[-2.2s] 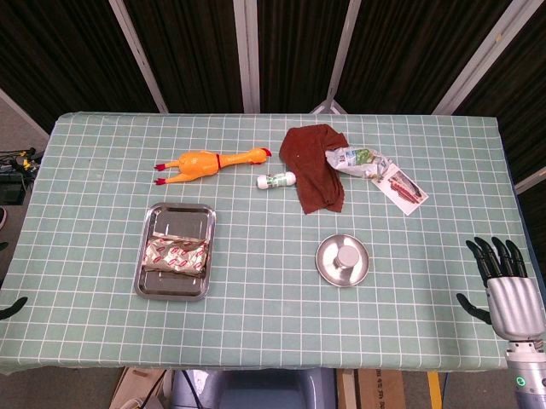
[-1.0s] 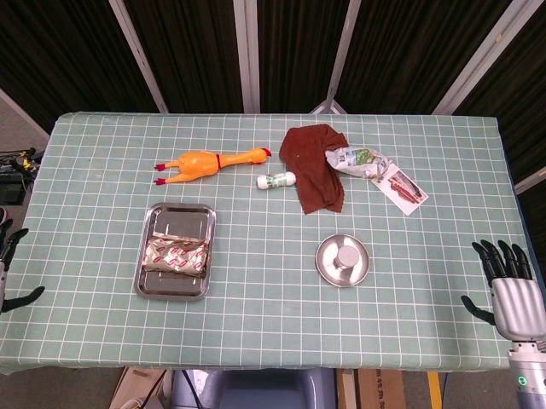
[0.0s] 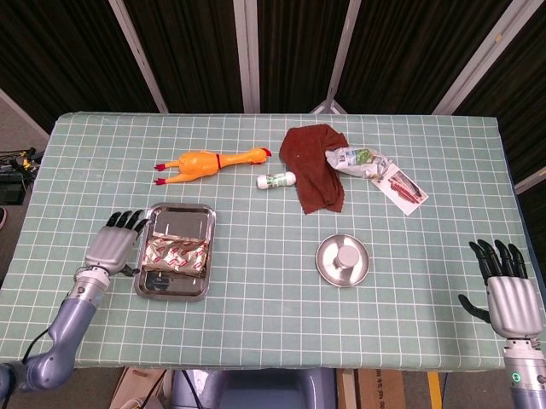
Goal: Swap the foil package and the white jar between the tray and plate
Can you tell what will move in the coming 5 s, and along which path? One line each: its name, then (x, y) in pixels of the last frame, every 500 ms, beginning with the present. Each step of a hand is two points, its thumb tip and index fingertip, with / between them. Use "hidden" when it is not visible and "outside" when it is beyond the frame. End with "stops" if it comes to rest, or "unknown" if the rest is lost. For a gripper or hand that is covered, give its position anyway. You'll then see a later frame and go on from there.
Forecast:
foil package with red print: (176, 255) (176, 255) (176, 253) (187, 243) (215, 228) (250, 216) (261, 221) stops
left robot hand: (139, 271)/(148, 221) (163, 276)/(173, 227) (173, 273)/(187, 233) (183, 262)/(198, 228) (211, 247)/(226, 214) (247, 233)/(263, 202) (260, 238)/(276, 207) (263, 232)/(277, 199) (251, 225)/(264, 190) (236, 219)/(247, 181) (217, 215)/(225, 177)
right robot hand: (460, 296)/(470, 243) (461, 294)/(473, 241) (463, 292)/(476, 240) (464, 291)/(479, 239) (469, 290)/(484, 238) (484, 285)/(503, 234) (488, 286)/(508, 235) (468, 292)/(484, 239) (415, 284)/(424, 233) (357, 273)/(356, 225) (348, 275)/(346, 234)

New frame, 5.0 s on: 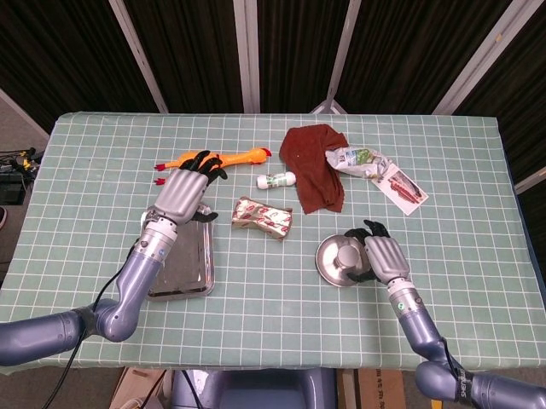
small white jar: (347, 256) (347, 256) (347, 256) (346, 259) (322, 260) (291, 269) (275, 271) stops
left robot hand: (217, 215)/(225, 177) (206, 212)/(214, 174) (202, 210)/(209, 172) (199, 208)/(205, 170) (195, 209)/(202, 170) (192, 209)/(199, 171) (185, 208)/(193, 169) (205, 229)/(217, 191) (231, 270)/(250, 230) (242, 283)/(262, 247) (257, 292)/(278, 257)
right robot hand: (348, 275)/(346, 234) (348, 276)/(345, 239) (345, 273)/(342, 240) (340, 271)/(342, 245) (318, 273)/(319, 246) (286, 282)/(284, 255) (270, 284)/(264, 255) (299, 285)/(290, 233) (380, 258)/(381, 201) (395, 258)/(399, 202) (401, 256)/(407, 200)

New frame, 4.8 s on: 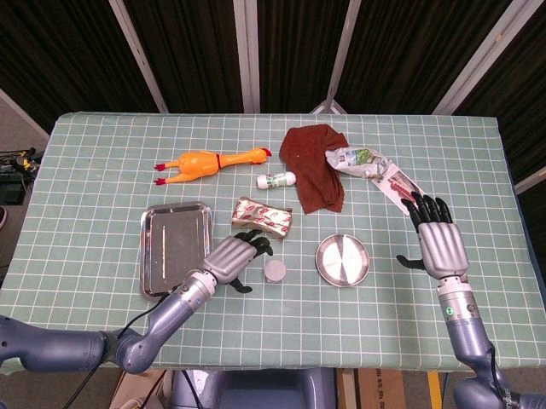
small white jar: (275, 271) (275, 271) (275, 271) (269, 276) (267, 275) (247, 259) (193, 241) (150, 244) (144, 252) (156, 255) (164, 254)
left robot hand: (251, 290)/(271, 253) (266, 297)/(288, 262) (272, 296)/(294, 266) (267, 292)/(287, 263) (268, 289)/(285, 262) (249, 273)/(265, 245) (196, 256)/(211, 226) (153, 258)/(166, 227) (147, 265)/(158, 235) (159, 261)/(169, 231) (167, 246)/(176, 213)
right robot hand: (398, 256)/(403, 200) (407, 256)/(414, 199) (415, 253)/(425, 197) (417, 252)/(428, 197) (416, 252)/(428, 198) (408, 253)/(418, 198) (394, 254)/(400, 201) (390, 257)/(395, 205) (394, 257)/(400, 205) (386, 257)/(391, 205) (358, 257)/(358, 205)

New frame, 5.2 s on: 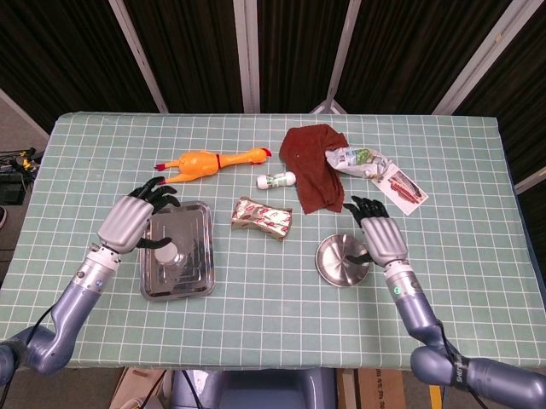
foil package with red print: (262, 218) (262, 218) (262, 218) (261, 218) (262, 218) (279, 215) (311, 213) (352, 235) (353, 255) (345, 263) (346, 263)
left robot hand: (171, 239)/(179, 205) (136, 216)/(142, 174) (92, 217)/(94, 175) (90, 220)/(92, 178) (88, 219)/(89, 178) (86, 230)/(88, 189) (83, 257)/(90, 216) (84, 256)/(90, 214) (87, 258)/(92, 216) (85, 256)/(90, 213) (72, 274)/(73, 227)
right robot hand: (347, 257)/(345, 205) (285, 264)/(282, 215) (266, 248)/(265, 201) (266, 239)/(267, 202) (268, 237)/(272, 211) (284, 233)/(290, 214) (317, 234)/(323, 214) (357, 256)/(364, 235) (362, 273)/(367, 254) (351, 283)/(349, 248) (389, 280)/(393, 231)

